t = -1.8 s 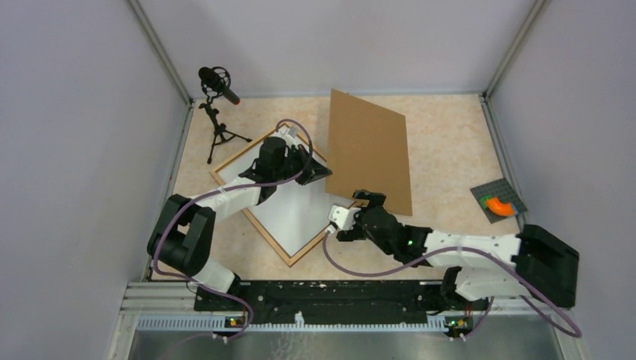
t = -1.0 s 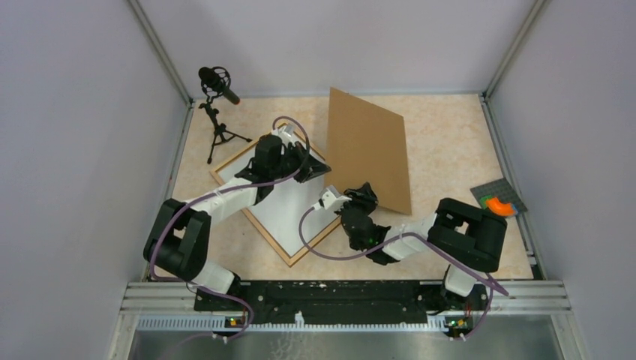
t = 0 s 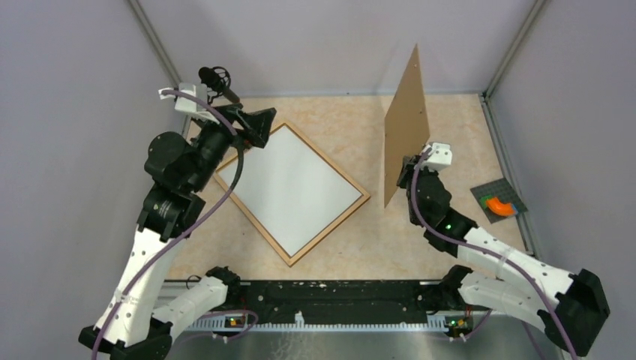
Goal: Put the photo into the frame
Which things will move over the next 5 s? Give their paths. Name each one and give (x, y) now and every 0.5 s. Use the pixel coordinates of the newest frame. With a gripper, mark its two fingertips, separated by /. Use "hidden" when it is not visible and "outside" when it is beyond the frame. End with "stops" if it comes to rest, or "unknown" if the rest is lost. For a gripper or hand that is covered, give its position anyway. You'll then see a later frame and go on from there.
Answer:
brown backing board: (406, 127) (378, 141) (329, 162) (308, 172) (294, 178) (289, 179) (284, 182) (281, 185) stops
robot's left gripper: (244, 104)/(274, 107) (239, 135)/(271, 137) (220, 134)/(253, 133) (221, 135)/(254, 134) (221, 135)/(253, 133) (222, 135)/(254, 134) (221, 135)/(254, 134) (222, 135)/(254, 134) (222, 135)/(254, 134) (224, 135)/(256, 134) (229, 135)/(260, 134)
robot's right gripper: (407, 156)/(408, 156) (404, 157)/(405, 157) (356, 168)/(357, 168) (332, 185)/(332, 185) (324, 190)/(324, 190) (320, 191)/(320, 191) (316, 194)/(316, 194) (313, 196)/(313, 197) (305, 201)/(313, 213) (309, 215)/(333, 230) (317, 225)/(341, 234)

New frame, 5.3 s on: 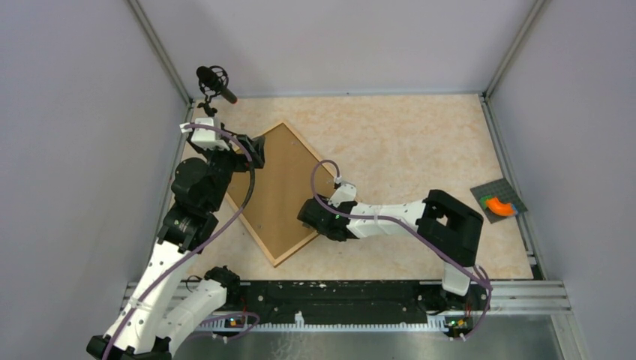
robot's left gripper: (230, 135)/(261, 135) (230, 135)/(261, 135) (231, 135)/(262, 135) (230, 135)/(261, 135) (231, 136)/(262, 136) (246, 138)/(275, 139) stops
robot's right gripper: (312, 219)/(336, 228) (321, 222)/(337, 230) (317, 223)/(330, 227) (318, 224)/(329, 228) (352, 209)/(360, 212) (369, 217)/(383, 219) (348, 213)/(358, 218) (340, 205)/(350, 210) stops

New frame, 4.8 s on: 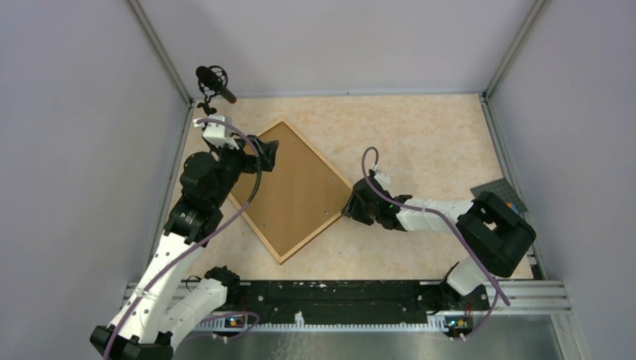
brown backing board: (286, 189) (284, 187) (281, 184) (287, 184) (300, 189) (314, 199) (313, 199) (317, 193) (324, 188) (328, 188) (331, 188)
wooden picture frame with white photo: (286, 189) (284, 187) (281, 184) (287, 184) (300, 189) (314, 199) (313, 199) (317, 193) (324, 188) (328, 188) (331, 188)
robot's left gripper: (247, 139)/(276, 140) (247, 139)/(276, 140) (247, 139)/(276, 140) (247, 139)/(275, 140) (250, 140)/(278, 142) (253, 141)/(280, 143) (253, 142)/(280, 144) (255, 142)/(282, 144) (276, 140)/(301, 138) (267, 156)/(286, 156) (277, 164)/(277, 164)
robot's right gripper: (344, 212)/(354, 215) (337, 201)/(345, 208) (338, 203)/(347, 207) (340, 204)/(350, 206) (369, 205)/(378, 207) (368, 223)/(391, 222) (361, 222)/(383, 220) (367, 214)/(384, 212) (388, 198)/(404, 195) (382, 186)/(409, 184) (383, 203)/(409, 203)

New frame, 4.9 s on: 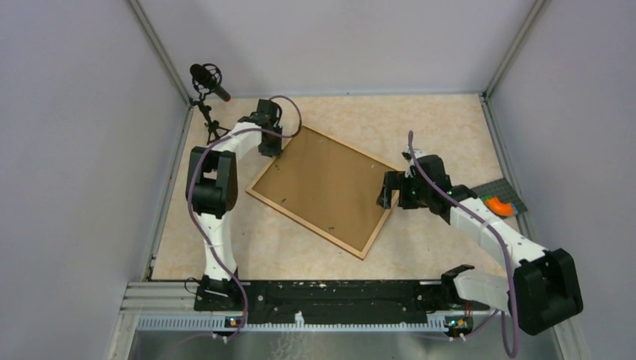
robot's left gripper: (275, 157)/(279, 157) (270, 192)/(270, 192) (270, 193)/(270, 193) (270, 193)/(270, 193) (270, 193)/(270, 193) (270, 193)/(270, 193) (271, 193)/(271, 193) (271, 193)/(271, 193) (271, 193)/(271, 193) (271, 193)/(271, 193) (262, 196)/(273, 194)
robot's right gripper: (379, 201)/(404, 200) (393, 195)/(415, 194) (389, 178)/(407, 176) (387, 168)/(402, 166) (390, 164)/(396, 165) (393, 165)/(396, 165) (394, 166)/(397, 166) (392, 160)/(415, 156) (385, 210)/(408, 229) (382, 219)/(393, 235) (386, 218)/(387, 219)

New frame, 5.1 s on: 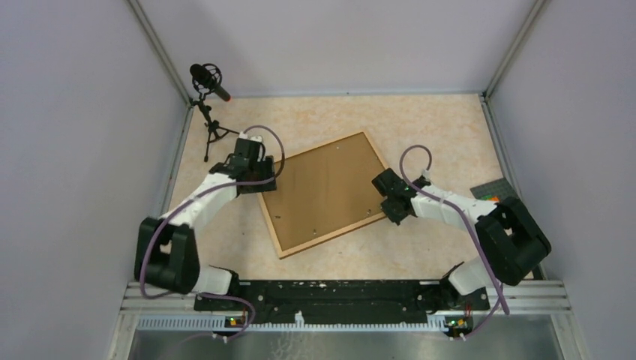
brown backing board: (324, 193) (338, 207) (349, 213) (349, 213) (349, 213) (349, 213) (349, 213) (344, 213) stops
wooden picture frame with white photo: (324, 193) (338, 207) (349, 213) (349, 213) (349, 213) (349, 213) (349, 213) (344, 213) stops
robot's left gripper: (258, 189)/(275, 187) (260, 178)/(285, 176) (280, 199)/(294, 197) (286, 199)/(292, 198) (287, 199)/(292, 198) (287, 199)/(292, 198) (288, 199)/(292, 198) (284, 199)/(290, 198) stops
robot's right gripper: (389, 212)/(390, 213) (393, 175)/(394, 175) (371, 166)/(389, 161) (379, 172)/(392, 169) (378, 173)/(395, 168) (376, 174)/(389, 171) (381, 170)/(385, 170) (377, 172)/(383, 173) (379, 175)/(382, 175) (376, 174)/(387, 172) (380, 206)/(401, 205)

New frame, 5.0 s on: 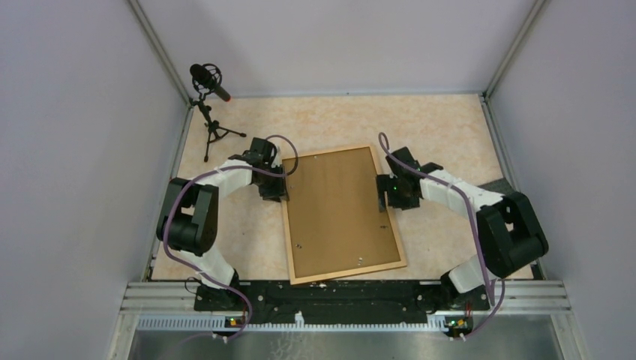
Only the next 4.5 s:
brown backing board: (340, 214) (337, 207) (330, 198) stops
wooden picture frame with white photo: (340, 214) (337, 207) (330, 198) stops
robot's right gripper: (382, 209)/(401, 208) (387, 201)/(387, 201) (376, 186)/(400, 181) (375, 205)/(388, 200) (380, 203)/(385, 201) (378, 203)/(392, 199) (373, 206)/(388, 201) (375, 201)/(382, 200) stops

